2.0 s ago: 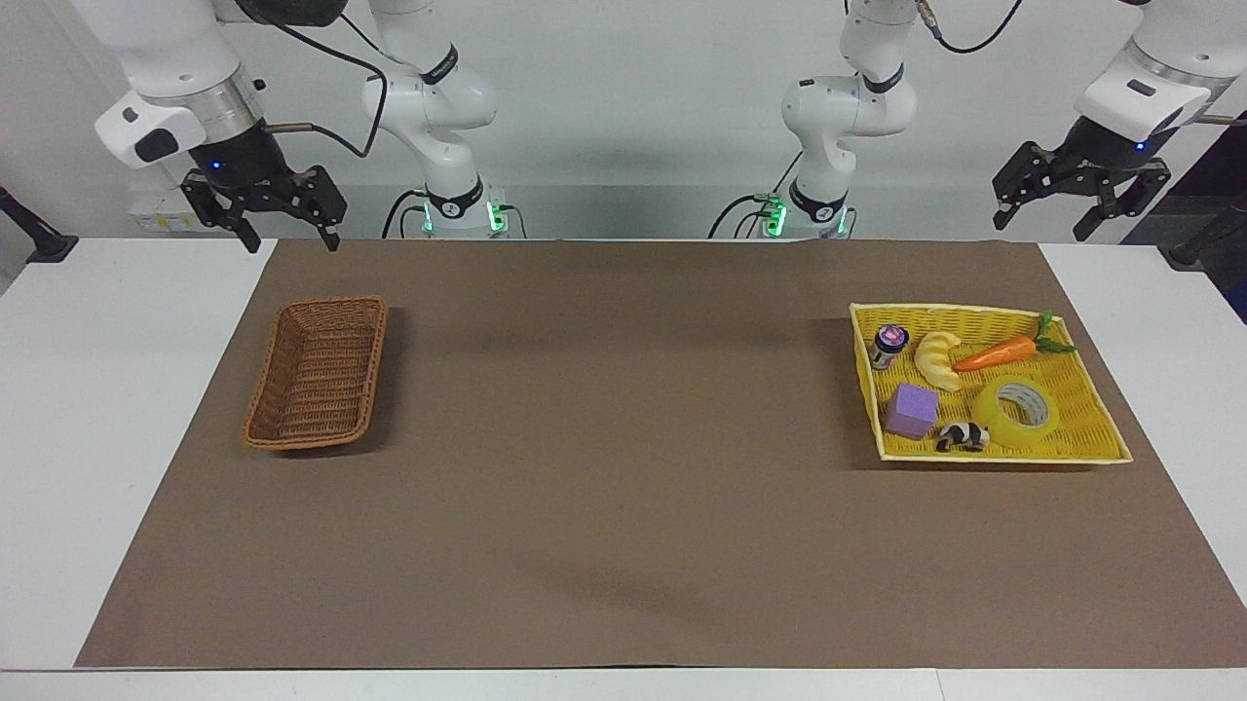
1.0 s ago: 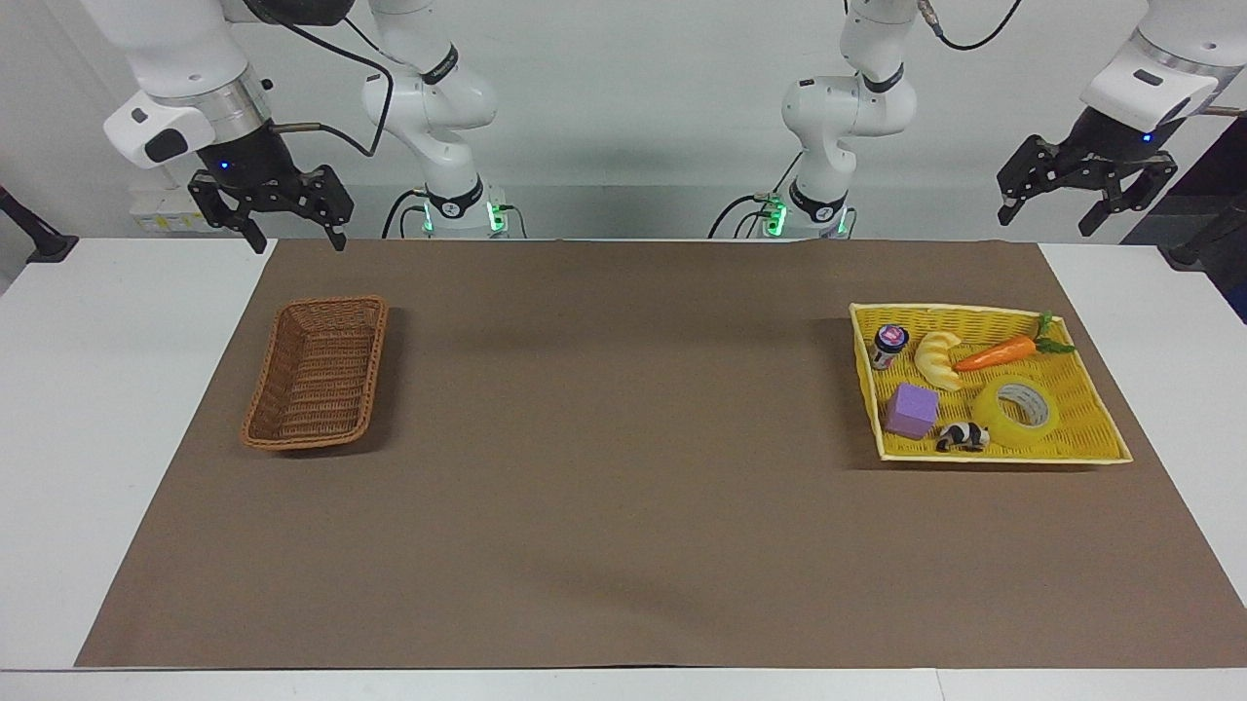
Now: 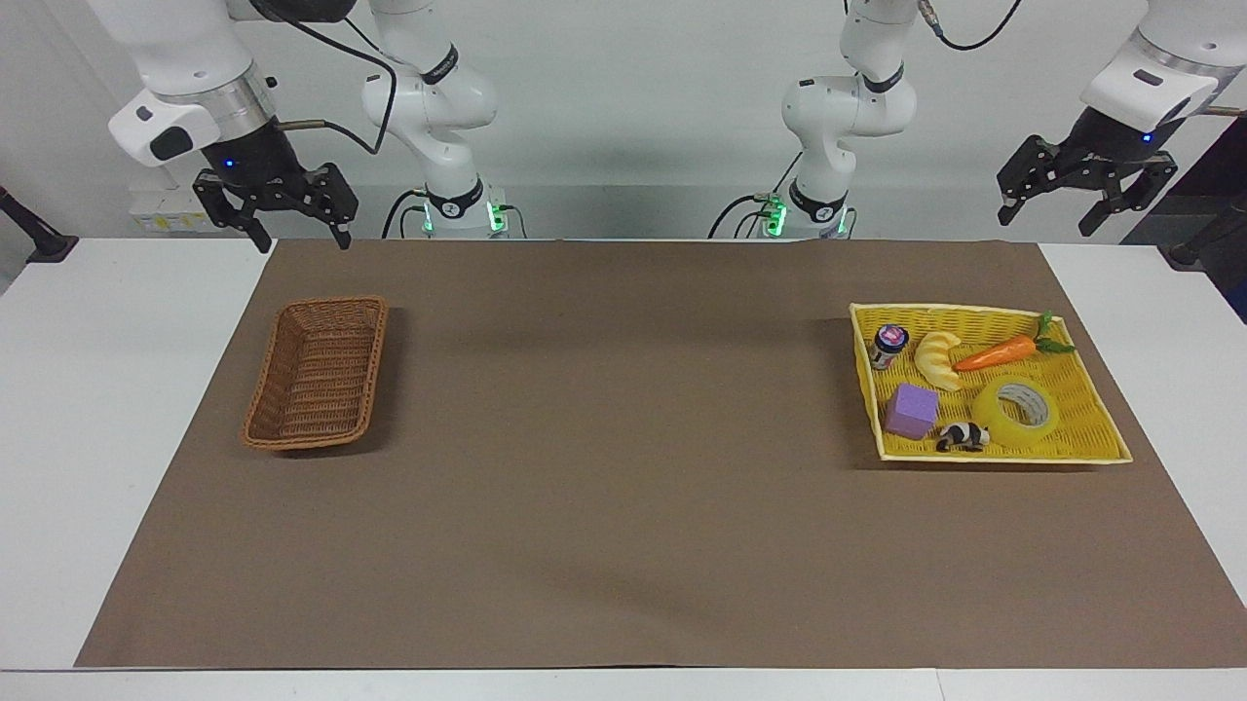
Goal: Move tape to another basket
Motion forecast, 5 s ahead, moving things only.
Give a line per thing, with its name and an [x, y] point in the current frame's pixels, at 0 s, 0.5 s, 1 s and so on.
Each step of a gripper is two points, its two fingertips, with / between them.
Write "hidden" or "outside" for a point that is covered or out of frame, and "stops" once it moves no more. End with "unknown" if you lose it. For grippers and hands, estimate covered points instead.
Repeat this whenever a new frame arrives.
robot's left gripper: [1008, 221]/[1083, 230] [1007, 221]/[1083, 230] [1008, 221]/[1083, 229] [1008, 221]/[1083, 229] [1008, 220]/[1083, 229] [1012, 231]/[1088, 238] [1051, 289]/[1125, 299] [1050, 333]/[1117, 345] [1043, 363]/[1103, 375] [1035, 389]/[1093, 400] [1033, 404]/[1068, 410]
robot's right gripper: [269, 247]/[343, 244] [271, 247]/[344, 244] [282, 248]/[354, 242] [292, 249]/[363, 240] [316, 248]/[383, 233] [343, 249]/[407, 231] [386, 270]/[446, 249] [463, 313]/[518, 290] [522, 356]/[572, 336] [527, 356]/[576, 333] [544, 360]/[592, 338]

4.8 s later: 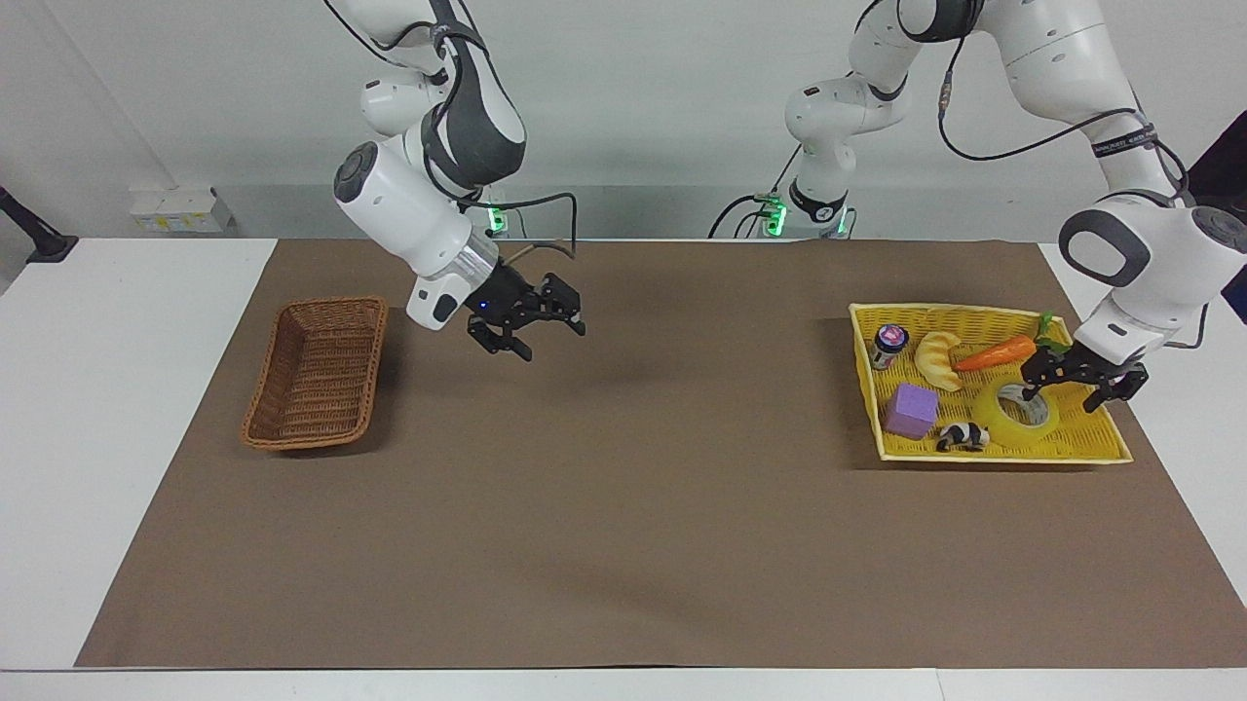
yellow tape roll: [1015, 409] [1011, 407] [1013, 403] [960, 378] [861, 358] [763, 347] [704, 337] [679, 333] [657, 332] stops
robot's left gripper: [1031, 399]/[1085, 409] [1035, 406]/[1052, 408] [1042, 408]/[1055, 409] [1015, 378]/[1029, 380] [895, 366]/[908, 367] [775, 344]/[787, 344] [722, 335]/[734, 335] [689, 330]/[700, 331] [680, 331]/[691, 332] [674, 328]/[701, 331] [708, 318]/[759, 320]
robot's right gripper: [533, 356]/[582, 332] [554, 355]/[601, 332] [560, 351]/[607, 328] [562, 352]/[609, 328] [577, 349]/[624, 324] [592, 351]/[635, 323] [619, 347]/[663, 317] [622, 353]/[665, 324] [639, 352]/[655, 343] [647, 349]/[647, 349] [648, 350]/[648, 350]

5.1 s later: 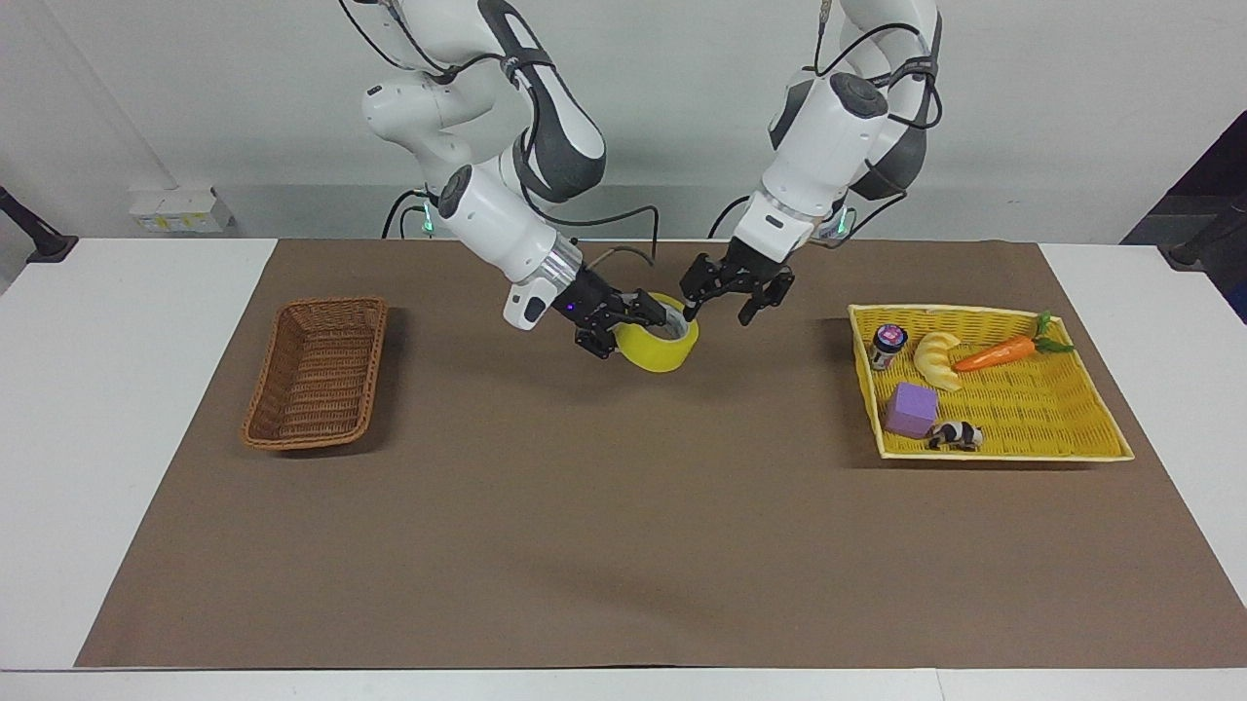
yellow tape roll: [657, 333] [637, 323] [610, 300] [531, 284] [459, 289] [375, 293] [306, 300] [288, 315] [298, 333] [306, 341] [313, 341]
robot's left gripper: [727, 312]/[779, 315] [825, 310]/[884, 313] [959, 292]/[1029, 296] [991, 229]/[1065, 234] [998, 232]/[1073, 238] [1027, 225]/[1103, 233] stops
robot's right gripper: [647, 349]/[647, 349] [629, 345]/[629, 345] [584, 301]/[584, 301] [508, 291]/[508, 291] [441, 298]/[441, 298] [357, 297]/[357, 297] [296, 305]/[296, 305] [274, 319]/[274, 319] [289, 336]/[291, 336] [278, 336]/[315, 340] [271, 333]/[319, 338]

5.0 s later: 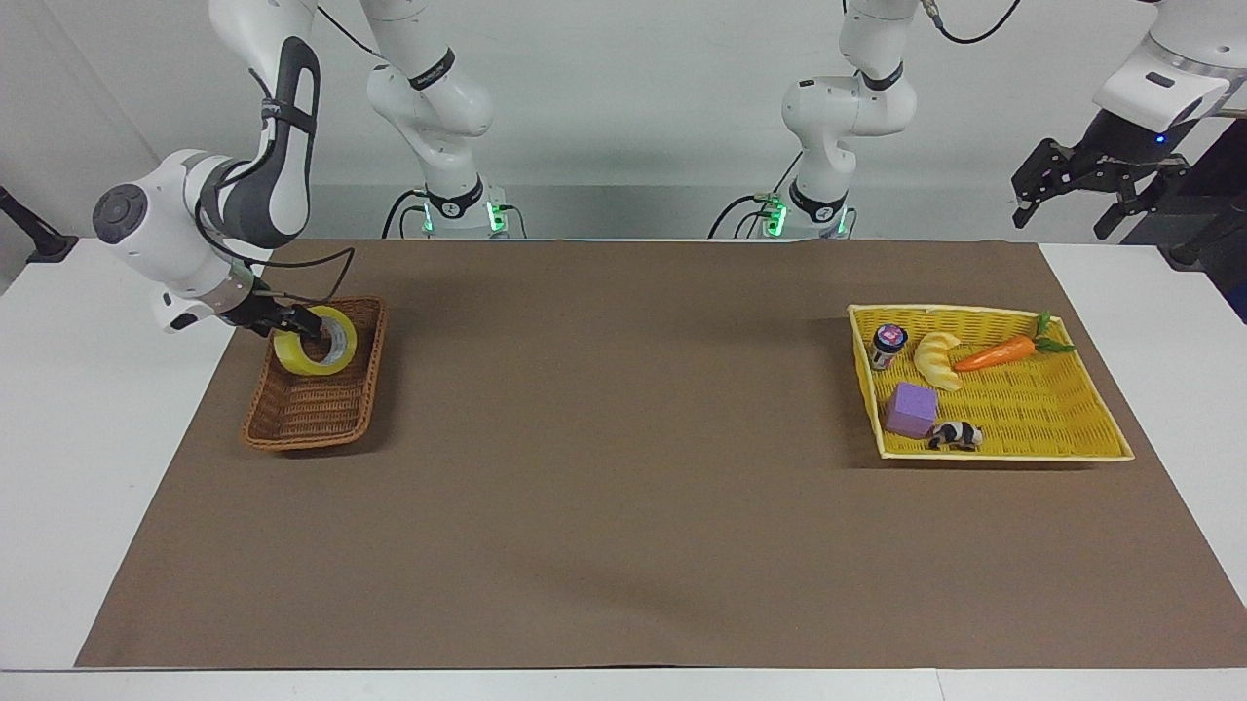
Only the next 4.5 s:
robot's right gripper: [271, 333]/[319, 338] [269, 334]/[319, 338] [266, 345]/[325, 350] [276, 351]/[343, 355] [289, 299]/[361, 304] [294, 243]/[367, 246] stops

